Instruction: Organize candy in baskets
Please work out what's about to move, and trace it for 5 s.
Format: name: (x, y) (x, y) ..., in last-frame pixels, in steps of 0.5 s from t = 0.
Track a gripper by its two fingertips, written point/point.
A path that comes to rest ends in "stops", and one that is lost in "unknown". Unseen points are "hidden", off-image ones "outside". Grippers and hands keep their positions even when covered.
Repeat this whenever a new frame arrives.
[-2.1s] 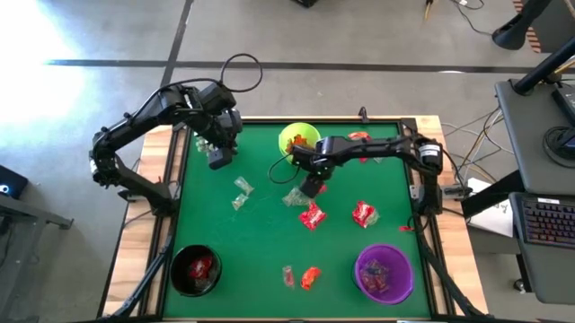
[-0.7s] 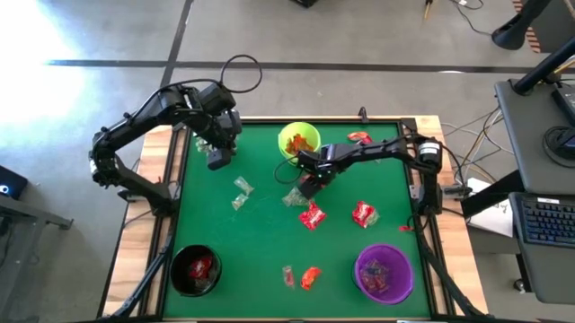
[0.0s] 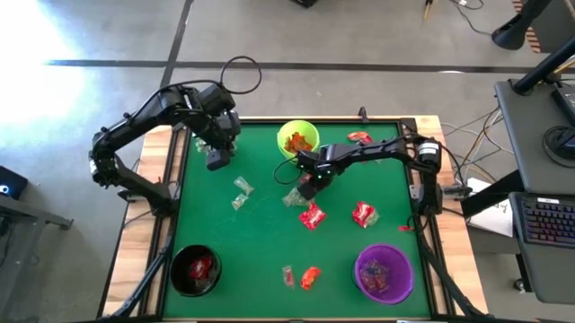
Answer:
red candy packet: (318, 181) (326, 187) (331, 187) hidden hidden hidden hidden hidden (326, 185) hidden (330, 197)
robot's right gripper: (321, 193)/(321, 193) (326, 174)/(326, 174) (317, 185)/(318, 184) (316, 199)/(321, 193) (321, 198)/(326, 190) (319, 199)/(324, 191) (325, 195)/(328, 187) (327, 188)/(329, 182) (331, 186)/(331, 186) stops

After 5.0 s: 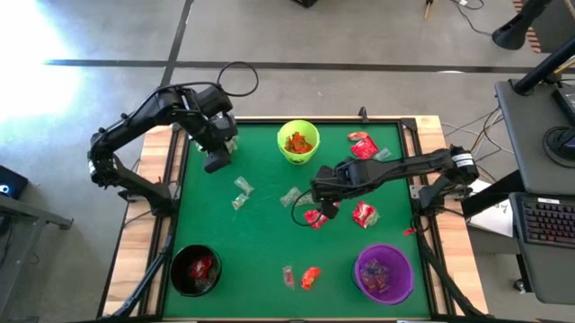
robot's left gripper: (230, 159)/(231, 163) (228, 160)/(228, 164) (224, 160)/(224, 164) (216, 159)/(215, 163) stops
robot's right gripper: (332, 188)/(332, 188) (330, 194)/(331, 191) (324, 201)/(328, 195) (319, 200)/(323, 194) (325, 199)/(330, 194) (326, 201)/(330, 195) (328, 203)/(330, 199) (324, 196)/(324, 195) (320, 182)/(321, 181) (320, 180)/(321, 179) (321, 187)/(325, 183)

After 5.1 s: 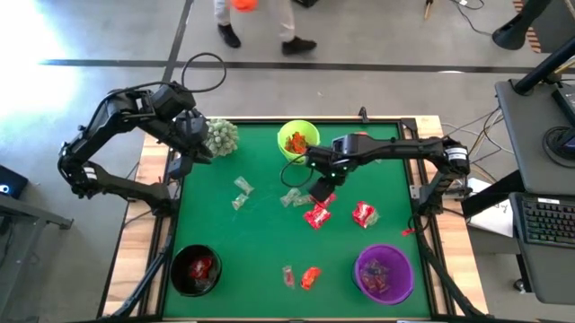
red candy packet: (323, 196) (323, 196) (323, 196) (323, 196) (323, 197) (321, 198) (318, 199) (314, 197) (309, 193) (301, 187) (284, 176)
clear-wrapped green candy: (304, 200) (304, 200) (304, 200) (304, 200) (303, 200) (300, 201) (298, 202) (296, 203) stops
robot's right gripper: (324, 190)/(329, 185) (330, 194)/(338, 185) (324, 195)/(333, 189) (320, 192)/(329, 188) (322, 192)/(331, 187) (320, 194)/(329, 190) (320, 203)/(325, 200) (318, 203)/(318, 203) (321, 190)/(321, 190) (302, 180)/(302, 180) (287, 170)/(287, 170)

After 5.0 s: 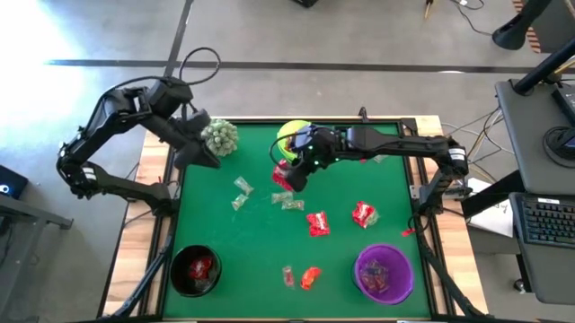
red candy packet: (284, 176) (276, 167) (271, 160) (269, 159) (268, 158) (267, 157) (259, 162) (225, 193) (198, 237) (193, 271) (197, 273)
robot's left gripper: (219, 165)/(219, 167) (233, 153)/(235, 159) (252, 152)/(253, 158) (264, 153)/(264, 160) (267, 155)/(267, 159) (267, 159)/(267, 159) (262, 163)/(262, 163) (222, 197)/(222, 197) (190, 241)/(190, 241) (187, 273)/(187, 273) (194, 269)/(196, 276)
robot's right gripper: (287, 170)/(287, 170) (279, 160)/(279, 160) (276, 154)/(276, 154) (273, 152)/(273, 152) (272, 151)/(272, 151) (270, 149)/(270, 149) (266, 152)/(269, 146) (276, 154)/(279, 147) (286, 161)/(289, 156) stops

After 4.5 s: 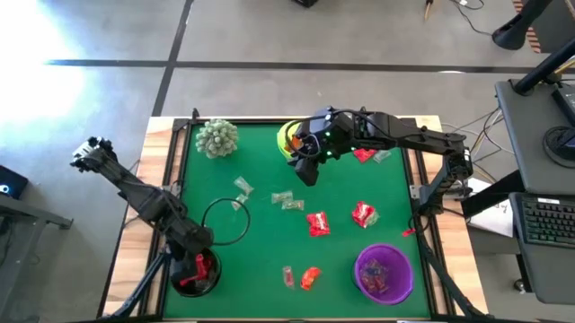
robot's left gripper: (187, 273)/(187, 273) (194, 269)/(196, 276) (225, 206)/(229, 214) (210, 168)/(216, 177) (199, 153)/(204, 162) (191, 146)/(196, 155) stops
robot's right gripper: (289, 163)/(292, 157) (290, 163)/(293, 158) (286, 163)/(289, 157) (287, 162)/(289, 156) (317, 158)/(324, 151) (338, 147)/(351, 142) (353, 145)/(366, 145) (356, 150)/(368, 146) (357, 157)/(368, 153) (359, 157)/(369, 153) (361, 160)/(365, 159)

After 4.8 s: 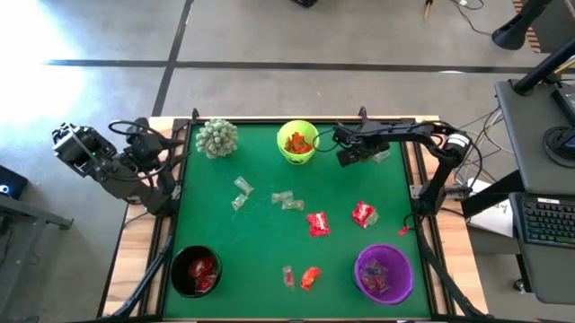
red candy packet: hidden hidden hidden hidden (317, 159) (291, 185) (269, 209) (262, 219) (260, 221) (260, 216) (258, 214)
robot's left gripper: (188, 143)/(192, 152) (188, 143)/(193, 153) (188, 146)/(192, 155) (187, 145)/(191, 154) (195, 150)/(199, 159) (206, 162)/(211, 174) (230, 181)/(233, 194) (246, 197)/(247, 212) (248, 204)/(248, 220) (250, 203)/(250, 217) (256, 210)/(254, 221)
robot's right gripper: (360, 157)/(367, 154) (362, 160)/(363, 160) (362, 155)/(362, 155) (351, 155)/(351, 155) (317, 167)/(317, 167) (295, 198)/(295, 198) (276, 216)/(276, 216) (269, 225)/(269, 225) (270, 223)/(270, 223) (269, 219)/(269, 219) (267, 216)/(267, 216)

